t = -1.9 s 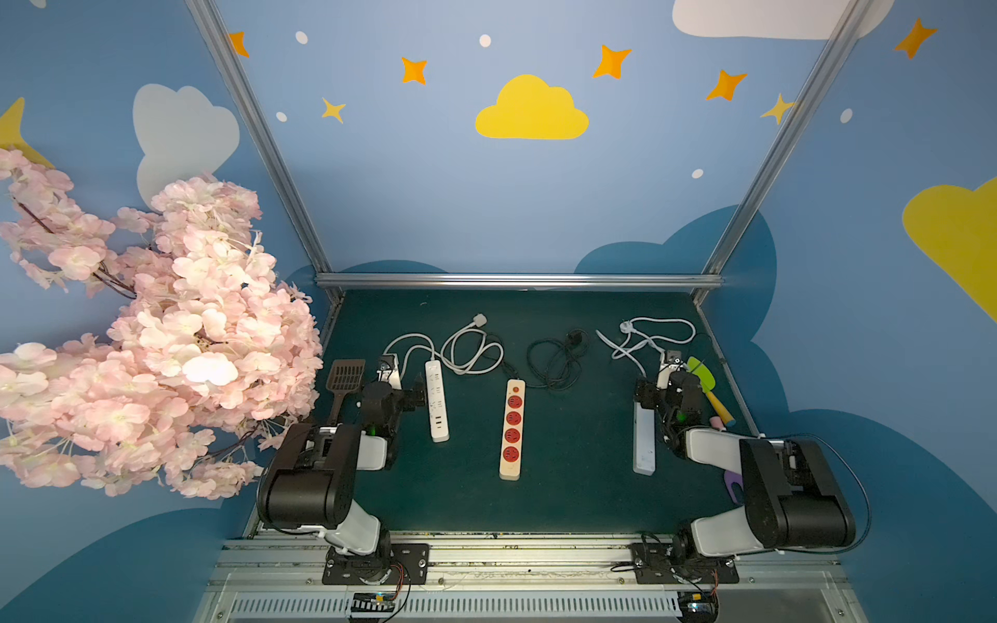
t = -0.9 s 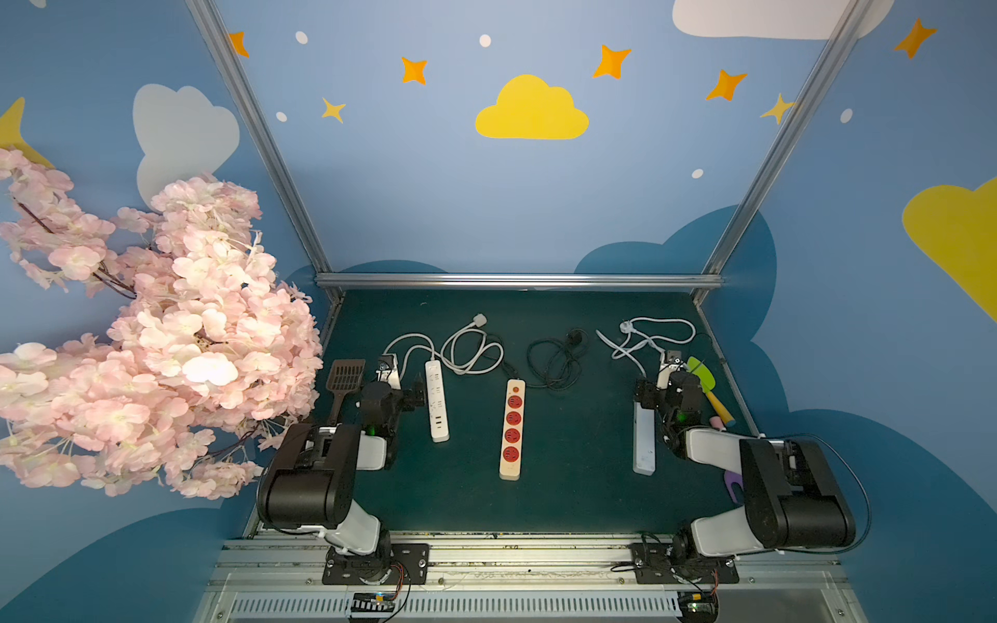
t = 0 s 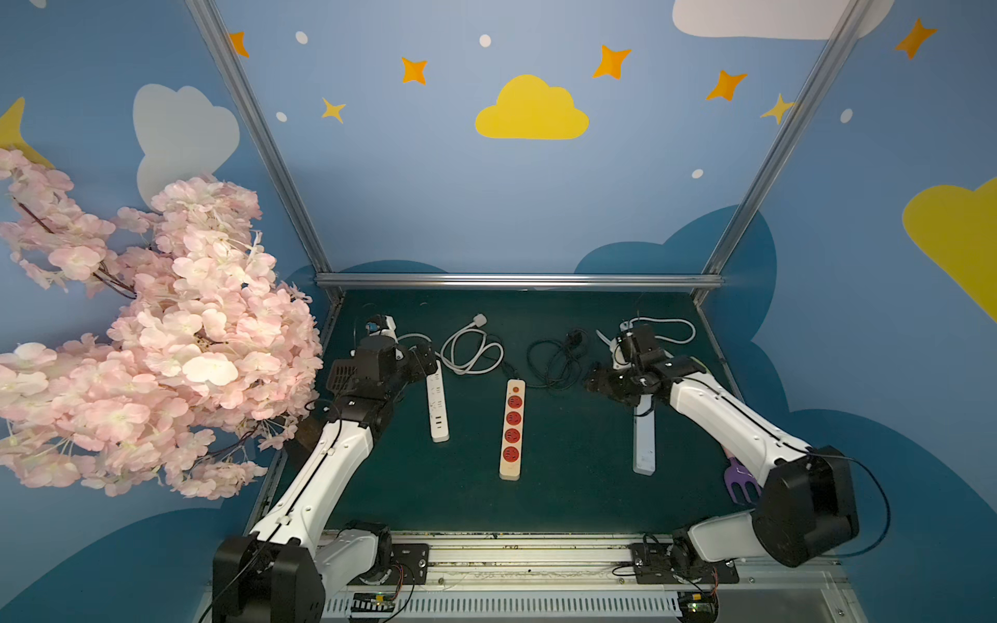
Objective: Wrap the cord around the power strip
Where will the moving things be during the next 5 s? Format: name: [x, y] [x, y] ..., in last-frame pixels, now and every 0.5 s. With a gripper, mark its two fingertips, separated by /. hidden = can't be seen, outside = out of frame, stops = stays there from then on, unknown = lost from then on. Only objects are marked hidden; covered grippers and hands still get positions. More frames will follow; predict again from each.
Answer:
cream power strip with red sockets: [513, 430] [513, 430] [518, 422] [526, 412] [533, 402] [534, 393] [535, 384] [536, 367] [534, 315] [521, 303] [505, 288]
black power cord with plug: [550, 361] [550, 361] [550, 359] [550, 355] [550, 352] [551, 350] [552, 349] [553, 344] [550, 329] [543, 329] [535, 329]
left gripper: [436, 354]/[436, 369] [465, 368]/[465, 395] [487, 379]/[486, 407] [508, 390]/[507, 415] [528, 400]/[527, 424] [529, 401]/[525, 422] [530, 403]/[523, 420] [531, 395]/[521, 411] [528, 352]/[516, 369] [519, 338]/[507, 355] [508, 321]/[495, 338]
right gripper: [589, 368]/[586, 388] [523, 365]/[525, 380] [519, 359]/[523, 373] [531, 351]/[536, 365] [544, 344]/[548, 358] [548, 339]/[553, 352] [553, 333]/[557, 346] [558, 328]/[562, 341] [565, 327]/[567, 341] [540, 329]/[542, 341] [527, 323]/[529, 335]

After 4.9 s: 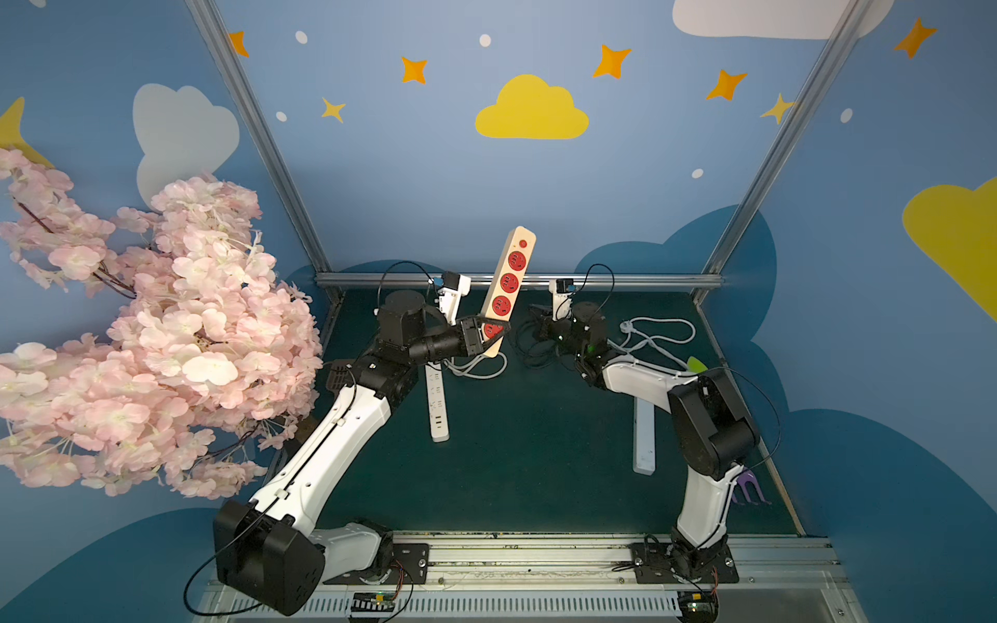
cream power strip with red sockets: [506, 291] [498, 274] [513, 274] [501, 270] [489, 275] [507, 316] [540, 365] [543, 345] [518, 302] [490, 300] [523, 346]
black power cord with plug: [536, 330] [533, 326] [536, 322] [536, 323] [539, 339] [555, 368] [582, 388] [586, 383] [577, 369] [562, 376] [561, 374]
left gripper: [509, 324]/[497, 341] [502, 307]/[489, 324] [514, 311]/[500, 329] [504, 306]/[493, 323] [490, 308]/[479, 322] [495, 344]/[484, 355] [514, 386]/[504, 399] [523, 374]/[507, 387] [506, 337]/[490, 351] [484, 328]/[470, 341] [506, 364]/[495, 377]
right gripper: [530, 321]/[531, 333] [517, 332]/[520, 344] [519, 313]/[520, 322] [522, 324]/[524, 333] [527, 369]/[531, 376] [539, 372]/[544, 377] [566, 324]/[571, 329] [569, 314]/[571, 321] [559, 338]/[561, 344] [553, 365]/[556, 371] [565, 337]/[569, 342]

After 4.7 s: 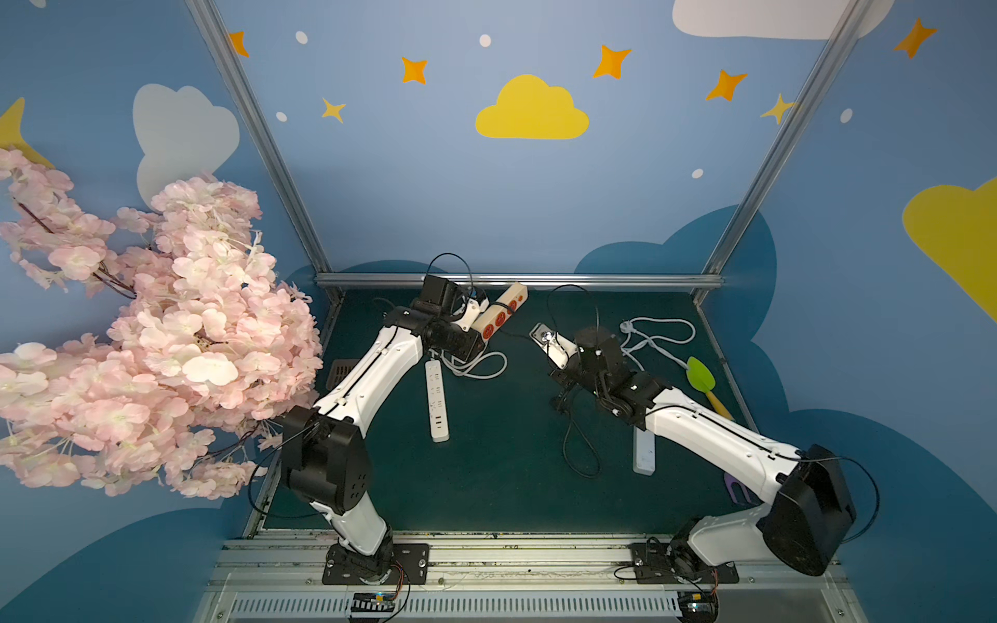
cream power strip with red sockets: [492, 318] [544, 364] [549, 312] [554, 282] [559, 286] [564, 290] [553, 288] [536, 283] [478, 279] [476, 277] [485, 273]
black power cord with plug: [558, 389] [564, 364] [542, 366] [531, 366] [534, 362] [537, 358] [535, 354] [532, 351] [530, 338] [544, 345] [554, 348]
left gripper: [484, 340]/[472, 350] [520, 380]/[511, 394] [529, 342]/[516, 355] [536, 320]/[521, 332] [542, 322]/[527, 334] [547, 324]/[533, 336] [539, 320]/[525, 333] [527, 316]/[513, 329] [483, 308]/[470, 322] stops
right gripper: [551, 374]/[556, 378] [573, 313]/[578, 318] [574, 318]/[577, 329] [572, 325]/[574, 341] [566, 336]/[567, 352] [559, 347]/[561, 364] [557, 354]/[559, 369] [555, 361]/[558, 373] [578, 349]/[580, 357] [620, 356]/[621, 364] [643, 360]/[644, 369]

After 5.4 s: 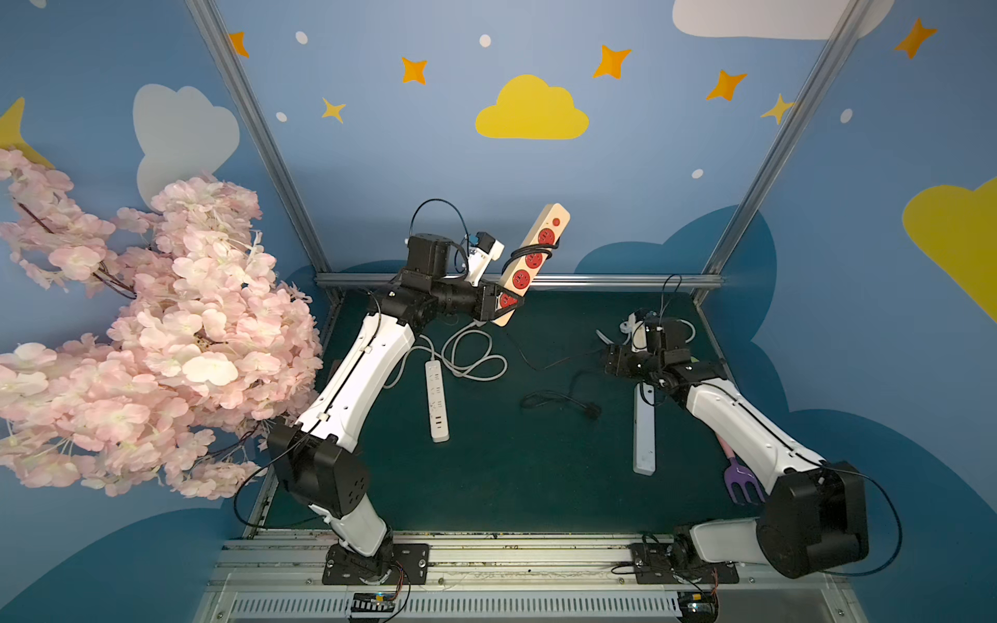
cream power strip with red sockets: [530, 263] [551, 275] [562, 278] [555, 298] [538, 336] [535, 362] [552, 360] [548, 344] [497, 309] [499, 316] [535, 353]
black power cord with plug: [550, 338] [547, 342] [548, 341] [547, 346] [545, 362] [549, 372] [558, 368] [552, 360] [525, 336] [527, 338] [549, 356]
left gripper: [522, 296]/[508, 310] [540, 306]/[525, 318] [551, 309]/[535, 320] [542, 324]/[528, 335] [522, 352]/[510, 364] [514, 375]/[504, 386] [525, 378]/[513, 390] [522, 366]/[508, 379] [486, 332]/[473, 345] [487, 336]/[475, 350] [513, 366]/[502, 379]
right gripper: [604, 354]/[604, 369] [576, 355]/[576, 377] [542, 350]/[543, 366] [537, 341]/[541, 350] [557, 340]/[561, 347] [569, 327]/[573, 332] [569, 307]/[572, 313] [573, 318]/[574, 324] [558, 353]/[560, 361] [556, 351]/[559, 359] [563, 324]/[566, 331]

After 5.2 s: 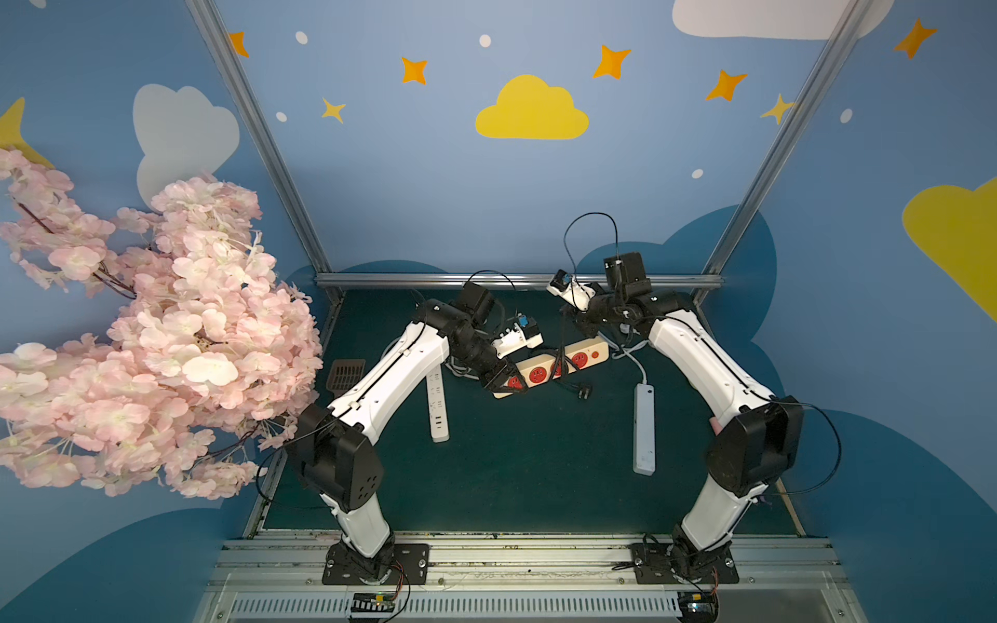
cream power strip with red sockets: [550, 368] [557, 368] [568, 340] [562, 315] [516, 270] [486, 316] [530, 354] [544, 360] [555, 339] [556, 314] [554, 296]
black power cord with plug: [558, 363] [566, 363] [564, 347] [558, 335] [533, 321] [522, 360] [554, 355] [565, 355] [568, 338] [567, 319] [562, 306]
left gripper: [523, 378]/[513, 391] [526, 383]/[513, 395] [537, 366]/[521, 378] [536, 341]/[520, 354] [508, 301]/[494, 315] [483, 329]/[471, 341] [508, 367]/[495, 379] [518, 373]/[506, 386] [526, 362]/[511, 375] [528, 340]/[513, 353] [530, 324]/[514, 336]
right gripper: [565, 313]/[569, 319] [598, 309]/[599, 316] [591, 313]/[593, 321] [567, 330]/[569, 338] [550, 346]/[551, 354] [544, 388]/[548, 392] [567, 315]/[572, 319] [570, 303]/[573, 309] [588, 304]/[589, 313] [582, 321]/[585, 334] [563, 344]/[567, 359]

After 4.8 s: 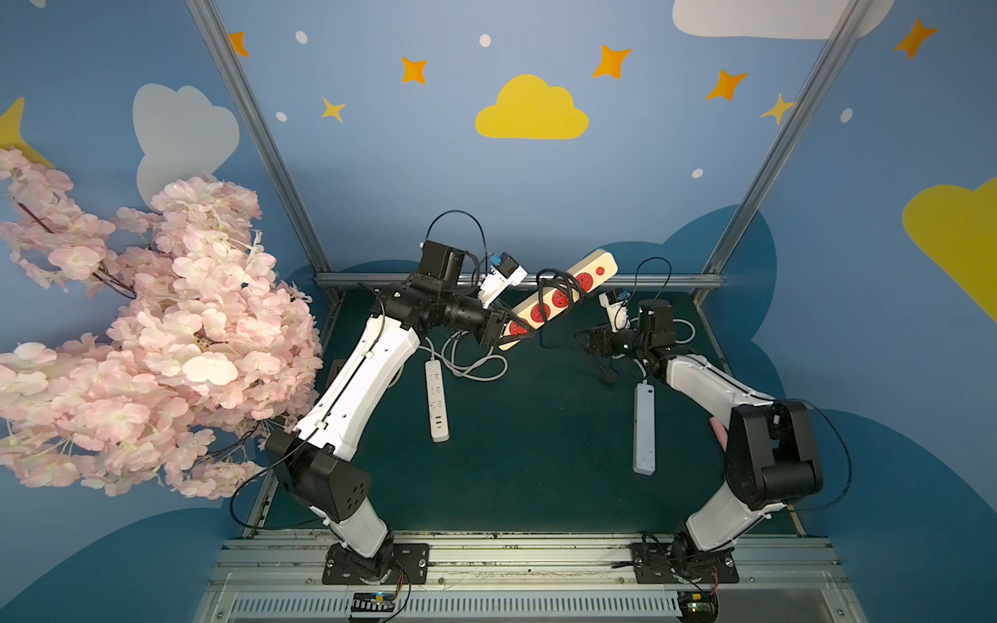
cream power strip with red sockets: [556, 299] [554, 296] [541, 290] [489, 268] [489, 315] [545, 363] [560, 353] [565, 322] [561, 312] [538, 328] [516, 343]
black power cord with plug: [565, 308] [560, 304] [548, 295] [508, 278] [505, 318] [556, 351] [565, 346] [564, 321] [560, 314] [541, 327] [522, 341]
left gripper: [530, 327]/[514, 340] [530, 323]/[514, 336] [521, 316]/[505, 329] [483, 294]/[468, 308] [481, 327]/[469, 340] [519, 376]/[506, 388] [529, 372]/[514, 385] [536, 351]/[520, 363] [534, 342]/[519, 354] [517, 349]/[503, 361] [500, 357]/[488, 368]
right gripper: [578, 332]/[581, 347] [551, 343]/[555, 355] [538, 345]/[541, 354] [547, 362]/[550, 368] [545, 369]/[550, 374] [573, 315]/[577, 320] [588, 310]/[590, 316] [582, 325]/[584, 334] [562, 337]/[566, 346] [557, 349]/[562, 357] [551, 361]/[558, 369]

